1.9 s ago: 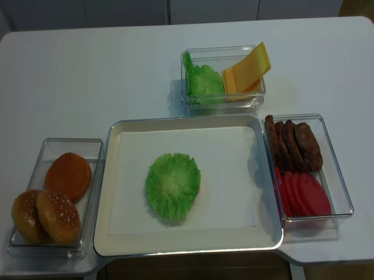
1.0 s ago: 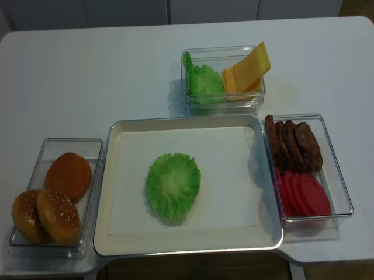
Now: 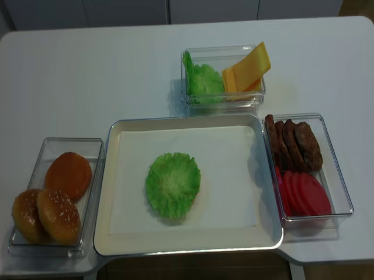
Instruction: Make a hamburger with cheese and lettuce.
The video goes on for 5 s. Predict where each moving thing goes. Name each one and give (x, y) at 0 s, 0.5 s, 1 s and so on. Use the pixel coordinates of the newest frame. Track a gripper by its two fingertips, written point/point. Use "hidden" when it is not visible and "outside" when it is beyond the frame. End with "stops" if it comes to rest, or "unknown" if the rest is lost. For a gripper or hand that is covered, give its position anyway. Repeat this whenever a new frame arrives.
red tomato slice: (282, 191) (282, 191) (282, 191) (282, 191) (282, 191) (282, 191) (282, 191) (284, 191) (287, 188) (290, 167) (260, 139)
black robot gripper: outside outside outside (297, 177)/(325, 176) (275, 187)/(300, 185) (275, 189)/(295, 187) (280, 188)/(286, 188) (282, 188)/(287, 188) (285, 183)/(290, 183) (287, 157)/(295, 157) (257, 128)/(265, 127)

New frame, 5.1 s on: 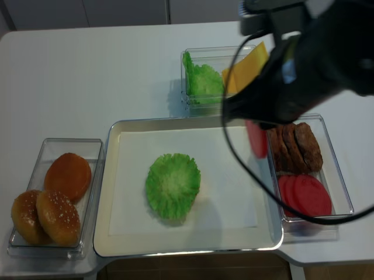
red tomato slice: (255, 135) (202, 149) (193, 155) (192, 165) (190, 167) (190, 170) (188, 171) (185, 173) (183, 177) (183, 177) (181, 181)
black robot gripper: (252, 123)/(260, 123) (197, 142)/(204, 140) (189, 149)/(194, 147) (187, 159)/(193, 156) (185, 161)/(191, 158) (184, 164)/(191, 162) (179, 168)/(194, 161) (172, 176)/(199, 161) (165, 184)/(200, 163) (165, 186)/(202, 164) (165, 191)/(202, 166)

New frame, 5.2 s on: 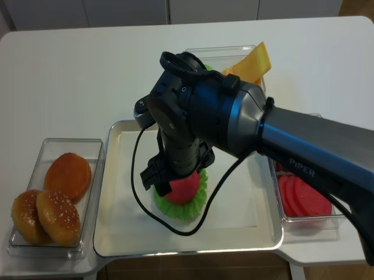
black robot gripper: (165, 193)/(203, 167) (190, 162)/(226, 143) (216, 130)/(249, 119) (265, 127)/(298, 123) (317, 173)/(349, 179) outside outside outside outside outside outside

